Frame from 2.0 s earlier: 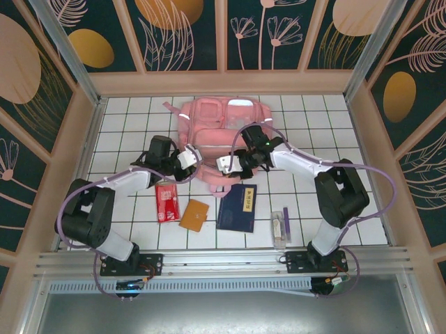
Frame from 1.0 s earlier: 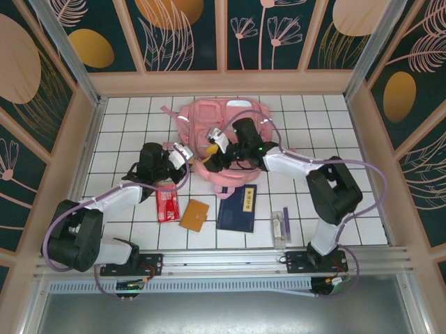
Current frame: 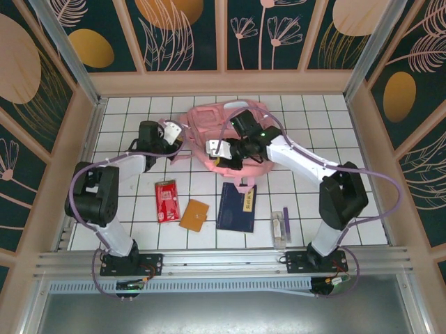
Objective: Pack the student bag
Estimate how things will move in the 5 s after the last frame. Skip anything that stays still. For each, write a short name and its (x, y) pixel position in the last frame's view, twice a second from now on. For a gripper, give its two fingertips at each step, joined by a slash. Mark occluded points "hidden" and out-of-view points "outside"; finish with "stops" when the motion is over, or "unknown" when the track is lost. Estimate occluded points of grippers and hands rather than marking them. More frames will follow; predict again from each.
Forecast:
pink backpack: (230, 138) (223, 141) (217, 143) (215, 140) (215, 138) stops
navy blue notebook: (237, 207) (236, 208) (236, 208) (236, 208) (236, 208) (235, 208) (233, 208) (232, 207) (233, 207) (236, 208) (230, 199)
robot's left gripper: (178, 140)/(178, 140) (171, 132)/(179, 141) (204, 144)/(211, 160) (210, 155)/(212, 159) (202, 125)/(202, 125) (204, 118)/(205, 120) (190, 146)/(200, 148) (212, 210)/(224, 208) (214, 211)/(227, 208) (222, 214)/(232, 211) (228, 204)/(230, 203)
robot's right gripper: (215, 164)/(215, 163) (228, 144)/(248, 124) (260, 144)/(280, 151) (255, 155)/(273, 163) (251, 190)/(265, 193) (252, 209)/(262, 210) (246, 203)/(253, 204) (247, 202)/(249, 202) (251, 201)/(251, 201) (250, 202)/(250, 202) (246, 205)/(249, 206)

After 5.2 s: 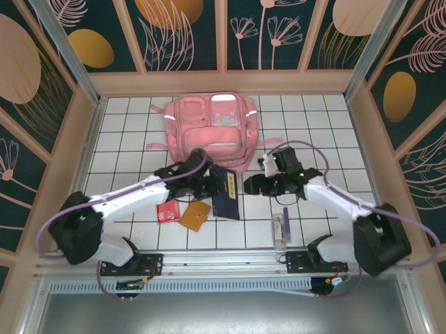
pink backpack: (212, 136) (212, 136) (212, 136) (212, 137) (212, 137) (215, 140) (221, 147) (224, 150) (226, 148) (222, 146) (216, 142)
navy blue notebook: (225, 193) (219, 160) (220, 160) (240, 158) (259, 155) (260, 151) (236, 143) (225, 140) (224, 140) hidden hidden
robot's left gripper: (221, 190)/(223, 189) (214, 158)/(215, 156) (218, 158)/(220, 156) (206, 140)/(218, 142) (209, 160)/(214, 167) (211, 121)/(211, 121) (223, 110)/(223, 110) (228, 113)/(228, 113) (232, 121)/(234, 123) (178, 124)/(196, 123) (175, 151)/(179, 149)
robot's right gripper: (243, 190)/(253, 191) (235, 173)/(247, 188) (231, 164)/(232, 174) (282, 138)/(282, 140) (288, 137)/(289, 139) (275, 159)/(277, 160) (237, 147)/(238, 149) (223, 131)/(225, 139) (258, 144)/(265, 155) (243, 165)/(255, 168) (238, 168)/(248, 171)

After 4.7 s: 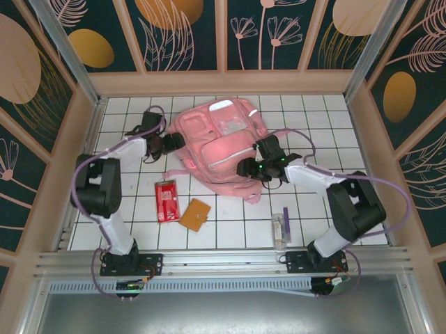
pink backpack: (220, 146) (213, 138) (214, 135) (215, 135) (217, 136) (217, 136) (217, 136) (222, 135) (216, 136) stops
robot's left gripper: (165, 151)/(181, 143) (174, 154)/(175, 154) (183, 160)/(183, 160) (187, 162)/(187, 162) (188, 167)/(188, 167) (188, 165)/(188, 165) (188, 164)/(188, 164) (189, 161)/(189, 161) (180, 159)/(180, 159) (184, 159)/(184, 159) (185, 159)/(185, 159)
robot's right gripper: (239, 171)/(251, 174) (238, 158)/(247, 160) (244, 134)/(256, 137) (207, 189)/(216, 182) (204, 184)/(209, 175) (200, 171)/(203, 167) (200, 168)/(201, 168) (208, 168)/(208, 168) (202, 175)/(206, 169) (194, 177)/(202, 172) (199, 165)/(202, 163)

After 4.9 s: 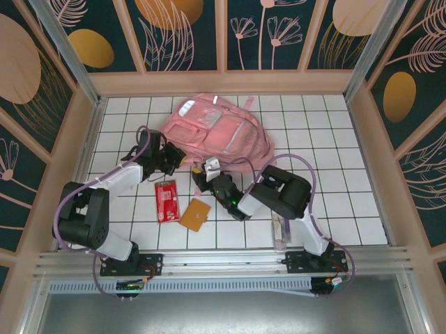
robot's left gripper: (185, 157)/(185, 157) (186, 161)/(186, 160) (186, 162)/(186, 162) (186, 162)/(186, 162) (182, 163)/(182, 163) (183, 163)/(184, 163) (184, 164)/(184, 164) (179, 164)/(179, 164) (174, 142)/(174, 142) (158, 143)/(165, 137) (168, 170)/(176, 162)
robot's right gripper: (196, 167)/(204, 163) (201, 169)/(201, 169) (195, 166)/(201, 163) (200, 166)/(200, 166) (212, 174)/(214, 173) (192, 175)/(198, 172) (196, 170)/(196, 170) (213, 178)/(213, 178) (226, 181)/(226, 181) (204, 178)/(204, 178) (183, 178)/(183, 178)

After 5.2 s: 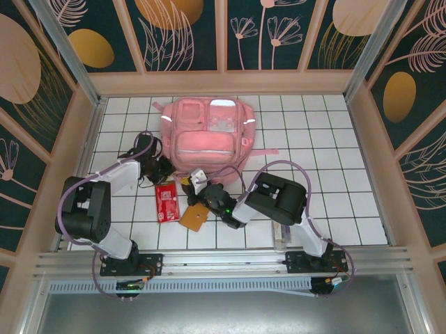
pink backpack: (208, 138) (210, 136) (209, 134) (210, 133) (212, 132) (214, 131) (215, 131) (215, 130) (214, 130) (213, 130) (213, 126)
robot's left gripper: (171, 173)/(172, 172) (167, 153)/(167, 153) (153, 159)/(162, 153) (160, 170)/(169, 162) (165, 169)/(166, 169) (162, 153)/(162, 153) (162, 152)/(162, 152) (161, 148)/(169, 145) (183, 139)/(194, 141) (193, 148)/(204, 157) (201, 149)/(202, 150)
robot's right gripper: (183, 180)/(183, 180) (213, 181)/(213, 181) (188, 176)/(188, 176) (180, 177)/(181, 177) (187, 180)/(187, 180) (229, 174)/(229, 174) (242, 169)/(242, 169) (245, 162)/(251, 163) (243, 147)/(252, 145) (242, 154)/(248, 149) (242, 160)/(246, 154)

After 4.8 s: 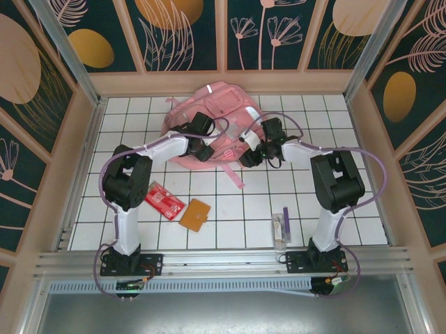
pink backpack: (213, 126) (214, 126) (214, 126) (214, 126) (214, 126) (215, 128) (217, 129) (221, 129) (226, 128) stops
robot's left gripper: (198, 146)/(206, 153) (204, 141)/(204, 141) (208, 132)/(213, 136) (198, 143)/(206, 155) (203, 145)/(203, 145) (206, 141)/(206, 141) (212, 139)/(212, 139) (218, 138)/(218, 138) (222, 140)/(222, 140) (190, 131)/(203, 132) (201, 163)/(214, 166)
robot's right gripper: (240, 160)/(246, 154) (241, 158)/(245, 152) (242, 150)/(245, 145) (241, 151)/(244, 145) (240, 152)/(243, 145) (238, 146)/(238, 146) (237, 148)/(237, 148) (228, 155)/(228, 155) (215, 163)/(215, 163) (208, 160)/(210, 161) (224, 144)/(227, 136)

